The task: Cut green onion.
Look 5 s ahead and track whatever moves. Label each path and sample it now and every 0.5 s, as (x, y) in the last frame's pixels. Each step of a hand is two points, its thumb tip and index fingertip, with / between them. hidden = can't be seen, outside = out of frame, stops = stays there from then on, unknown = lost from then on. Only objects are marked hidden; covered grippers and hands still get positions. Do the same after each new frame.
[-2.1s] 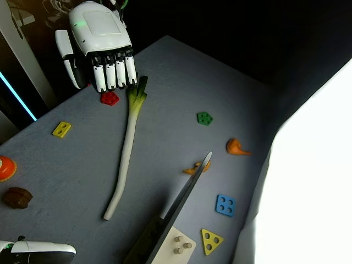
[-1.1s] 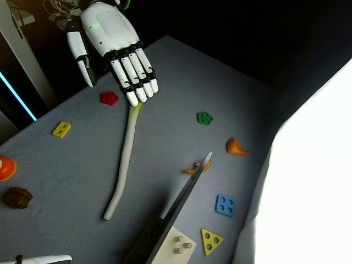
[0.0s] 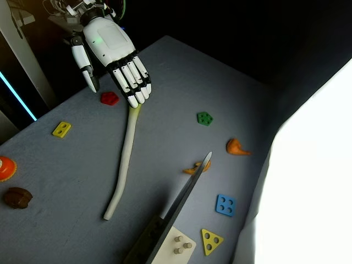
large kitchen knife: (164, 233) (164, 233) (164, 233) (164, 233) (160, 232) (151, 229) (150, 225) (132, 202) (109, 175) (103, 171) (101, 175)
wooden peg board: (159, 253) (159, 253) (159, 253) (159, 253) (158, 252) (150, 248) stops
left robot hand: outside outside outside outside outside outside outside outside (87, 213)/(132, 227) (68, 213)/(118, 229) (59, 208)/(100, 232)
right robot hand: (96, 92)/(135, 107) (96, 94)/(134, 109) (94, 95)/(134, 109) (100, 97)/(137, 110) (91, 99)/(129, 113) (91, 99)/(129, 114) (93, 102)/(132, 115) (95, 106)/(131, 118) (98, 107)/(132, 119) stops

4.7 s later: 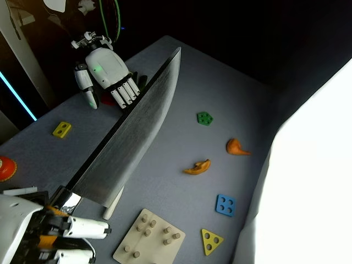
large kitchen knife: (101, 173) (102, 177) (102, 172) (103, 167) (94, 178) (93, 184) (98, 206) (118, 225) (134, 229) (141, 231) (144, 232)
left robot hand: (62, 210)/(110, 231) (57, 206)/(94, 232) (69, 190)/(100, 217) (82, 174)/(106, 202) (70, 184)/(94, 215) (58, 200)/(89, 230) (51, 242)/(93, 253) outside outside outside outside
right robot hand: (96, 108)/(132, 120) (95, 109)/(132, 120) (95, 109)/(132, 120) (95, 109)/(132, 120) (95, 109)/(132, 121) (95, 109)/(131, 121) (94, 109)/(131, 121) (94, 110)/(130, 122) (99, 108)/(136, 122) (97, 106)/(138, 123) (84, 102)/(130, 124)

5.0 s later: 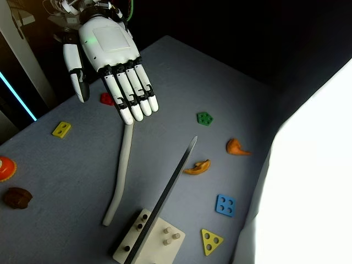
large kitchen knife: (144, 232) (141, 230) (141, 230) (139, 231) (141, 231) (151, 232) (159, 233) (162, 232) stops
wooden peg board: (149, 246) (149, 246) (149, 246) (149, 246) (150, 245) (154, 248) (158, 251) stops
right robot hand: (84, 102)/(130, 124) (92, 98)/(137, 119) (102, 94)/(149, 114) (103, 92)/(150, 112) (106, 90)/(153, 111) (109, 90)/(157, 110) (113, 90)/(161, 109) (116, 91)/(162, 110) (115, 92)/(160, 111) (113, 92)/(156, 110) (114, 91)/(152, 108)

